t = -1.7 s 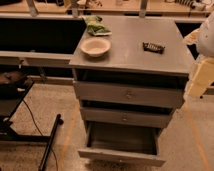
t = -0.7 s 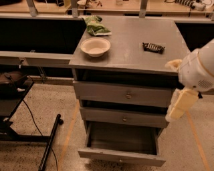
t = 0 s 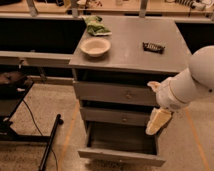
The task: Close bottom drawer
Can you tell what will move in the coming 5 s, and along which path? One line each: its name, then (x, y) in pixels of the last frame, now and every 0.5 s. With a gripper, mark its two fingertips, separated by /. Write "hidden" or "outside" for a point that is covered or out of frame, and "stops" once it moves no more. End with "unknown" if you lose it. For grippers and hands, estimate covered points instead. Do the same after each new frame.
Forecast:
robot gripper: (148, 84)/(148, 133) (141, 98)/(144, 142) (135, 112)/(139, 152) (137, 117)/(143, 154) (139, 122)/(147, 156) (139, 126)/(147, 160) (139, 131)/(148, 164) (138, 137)/(148, 168) (136, 143)/(147, 170) (135, 146)/(144, 170) (134, 149)/(141, 169)

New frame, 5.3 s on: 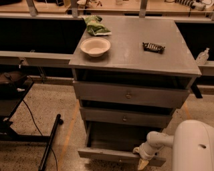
robot gripper: (133, 152)/(139, 169) (133, 152)/(138, 167) (133, 152)/(137, 164) (133, 152)/(136, 162) (134, 153)/(135, 160) (134, 153)/(135, 160) (134, 153)/(135, 160) (134, 153)/(136, 162) (134, 152)/(139, 169) (136, 152)/(141, 170) (138, 153)/(143, 170)

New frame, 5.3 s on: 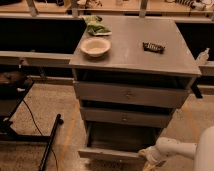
grey wooden drawer: (122, 144) (122, 144) (122, 144) (122, 144) (122, 144) (122, 144) (122, 143) (122, 142) (122, 140) stops
robot gripper: (139, 153)/(144, 170) (143, 158)/(145, 166) (144, 162)/(144, 166) (143, 165)/(144, 168) (143, 168)/(143, 170) (139, 165)/(139, 167) (136, 161)/(137, 164) (134, 158)/(134, 160) (133, 155)/(133, 158) (132, 153)/(132, 156) (131, 152)/(131, 155)

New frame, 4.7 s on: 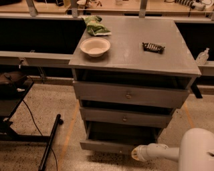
grey wooden drawer: (122, 139) (122, 139) (122, 138) (122, 137) (122, 136) stops
robot gripper: (132, 153)/(132, 155) (131, 151)/(131, 154) (130, 149)/(130, 152) (130, 147)/(130, 149) (129, 145)/(129, 148) (128, 143)/(128, 146) (128, 143)/(128, 145) (127, 142)/(127, 145) (130, 144)/(130, 146) (133, 146)/(133, 148) (134, 148)/(134, 150)

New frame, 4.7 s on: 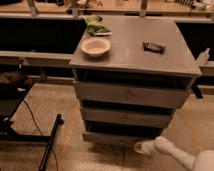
robot gripper: (134, 146)/(134, 149) (133, 148)/(133, 150) (132, 150)/(132, 152) (131, 154)/(131, 156) (130, 154)/(130, 157) (128, 151)/(128, 154) (125, 147)/(125, 150) (127, 147)/(127, 149) (128, 149)/(128, 152) (129, 152)/(129, 154) (127, 150)/(127, 152)

